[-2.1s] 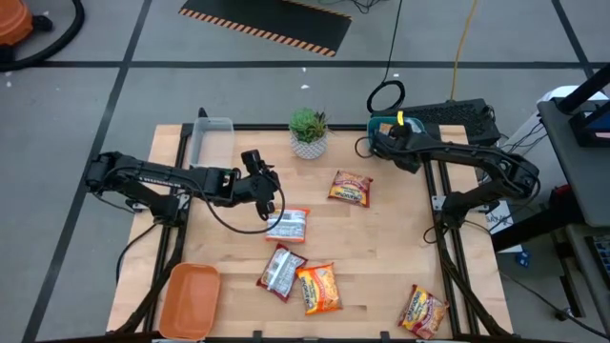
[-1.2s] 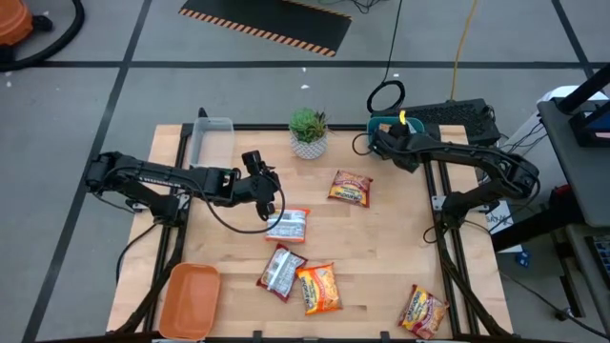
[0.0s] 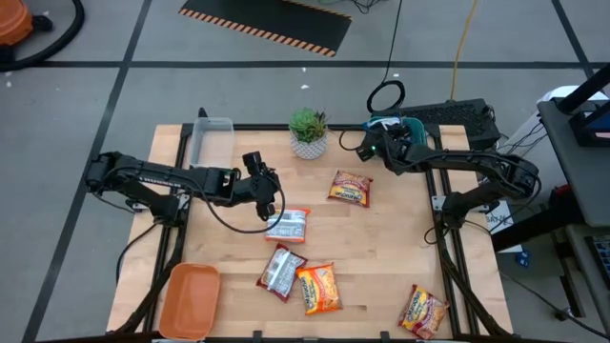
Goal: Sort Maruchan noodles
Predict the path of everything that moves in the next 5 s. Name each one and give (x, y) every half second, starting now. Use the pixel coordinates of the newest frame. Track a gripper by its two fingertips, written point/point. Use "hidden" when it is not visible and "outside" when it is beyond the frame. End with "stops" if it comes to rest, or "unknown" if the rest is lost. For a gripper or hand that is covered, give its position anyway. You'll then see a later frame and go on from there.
robot's left gripper: (275, 170)/(279, 185) (276, 171)/(279, 186) (276, 171)/(279, 186) (276, 171)/(279, 186) (276, 171)/(279, 186) (286, 173)/(289, 189) (287, 170)/(290, 186) (292, 163)/(296, 179) (289, 177)/(292, 193) (291, 195)/(292, 212) (291, 202)/(291, 219)
robot's right gripper: (370, 133)/(385, 124) (370, 152)/(378, 142) (379, 148)/(379, 148) (386, 141)/(386, 141) (381, 135)/(381, 135) (369, 146)/(369, 146) (363, 177)/(363, 177) (369, 198)/(370, 196) (359, 208)/(367, 203) stops

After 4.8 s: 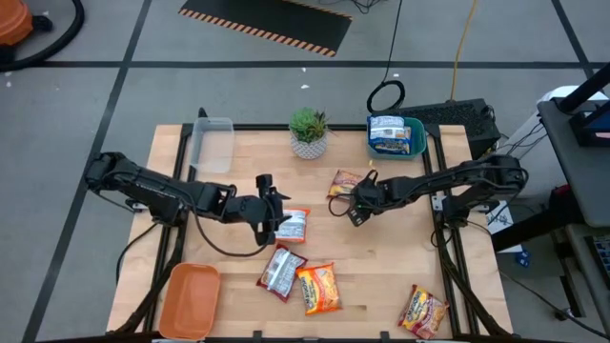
red and yellow noodle packet: (349, 188) (348, 186) (348, 185) (350, 187) (350, 191) (339, 190) (328, 188) (323, 188) stops
robot's left gripper: (291, 199)/(291, 216) (291, 202)/(291, 219) (288, 202)/(288, 219) (284, 203)/(284, 220) (288, 203)/(289, 220) (293, 198)/(296, 215) (301, 195)/(305, 210) (300, 185)/(307, 205) (308, 192)/(315, 217) (310, 186)/(319, 209) (312, 188)/(318, 203)
robot's right gripper: (359, 210)/(368, 204) (359, 206)/(368, 200) (361, 199)/(362, 198) (359, 189)/(359, 189) (353, 187)/(353, 187) (345, 181)/(345, 181) (331, 183)/(331, 183) (329, 183)/(329, 183) stops

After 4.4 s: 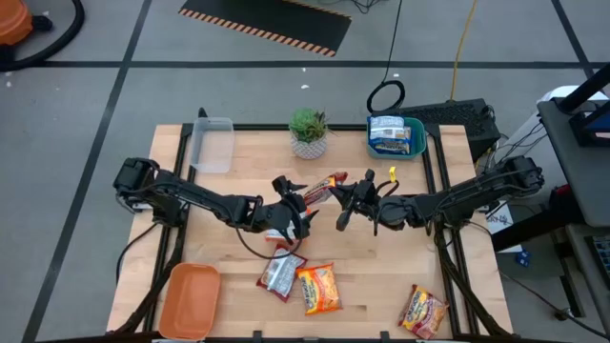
red and yellow noodle packet: (323, 189) (323, 190) (322, 191) (322, 191) (309, 185) (285, 170) (255, 151) (235, 131) (214, 112) stops
robot's left gripper: (307, 185)/(317, 209) (312, 188)/(319, 204) (313, 190)/(316, 199) (311, 192)/(314, 201) (301, 188)/(304, 197) (269, 165)/(272, 173) (245, 154)/(251, 160) (230, 137)/(237, 142) (204, 121)/(212, 125) (201, 125)/(208, 128) (204, 129)/(211, 133)
robot's right gripper: (328, 185)/(328, 185) (327, 187)/(327, 187) (326, 187)/(326, 187) (328, 186)/(330, 183) (341, 192)/(346, 183) (346, 204)/(350, 194) (367, 237)/(367, 224) stops

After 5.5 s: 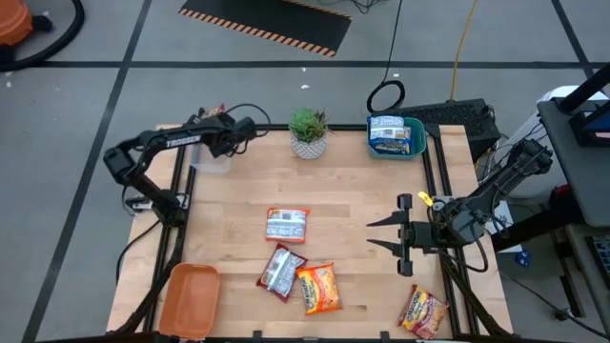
red and yellow noodle packet: (212, 120) (212, 130) (210, 141) hidden (220, 145) stops
robot's left gripper: (202, 130)/(208, 134) (204, 136)/(210, 141) (205, 138)/(216, 147) (217, 141)/(230, 151) (238, 157)/(251, 169) (258, 182)/(269, 197) (276, 210)/(281, 227) (270, 242)/(271, 260) (259, 268)/(259, 287) (255, 284)/(254, 303) (258, 277)/(257, 297)
robot's right gripper: (368, 238)/(368, 225) (368, 238)/(368, 225) (368, 238)/(368, 225) (368, 238)/(368, 225) (368, 238)/(368, 225) (353, 217)/(356, 207) (332, 232)/(335, 224) (303, 255)/(307, 248) (291, 269)/(296, 261) (297, 269)/(303, 262) (301, 271)/(306, 264)

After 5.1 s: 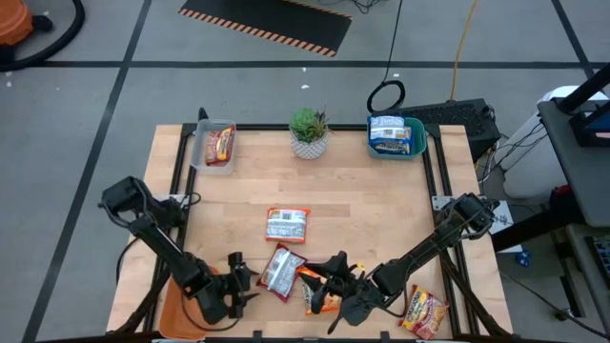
dark red and white noodle packet: (281, 272) (288, 272) (296, 263) (294, 238) (289, 213) (276, 191) (263, 169) (246, 148) (234, 136) (225, 129) (222, 132)
orange and white noodle packet: (287, 225) (287, 225) (288, 221) (288, 215) stops
robot's left gripper: (259, 275)/(259, 294) (270, 268)/(271, 286) (280, 259)/(280, 263) (288, 225)/(288, 229) (285, 199)/(285, 199) (274, 176)/(274, 176) (259, 159)/(260, 160) (239, 138)/(240, 139) (222, 122)/(223, 122) (216, 111)/(217, 111) (212, 128)/(213, 129)
robot's right gripper: (300, 271)/(305, 264) (296, 269)/(300, 261) (294, 259)/(299, 249) (311, 244)/(315, 233) (311, 219)/(314, 209) (315, 206)/(318, 196) (325, 208)/(327, 199) stops

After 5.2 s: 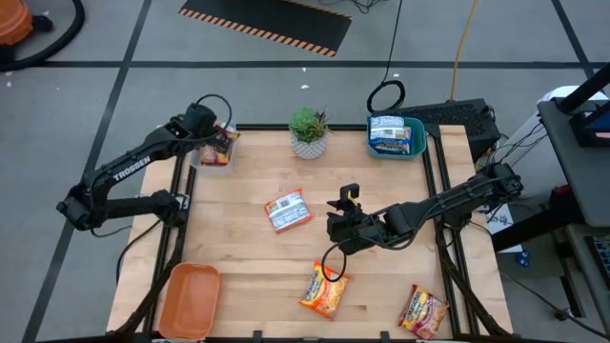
dark red and white noodle packet: (222, 136) (219, 119) (218, 126) (220, 137) (219, 144) (217, 146) stops
robot's left gripper: (212, 130)/(213, 130) (210, 109)/(210, 109) (212, 116)/(213, 116) (216, 135)/(216, 135) (210, 151)/(210, 152) (207, 157)/(210, 159) (205, 154)/(213, 158) (227, 145)/(235, 150) (217, 150)/(225, 154) (215, 145)/(224, 149) (221, 141)/(228, 144)

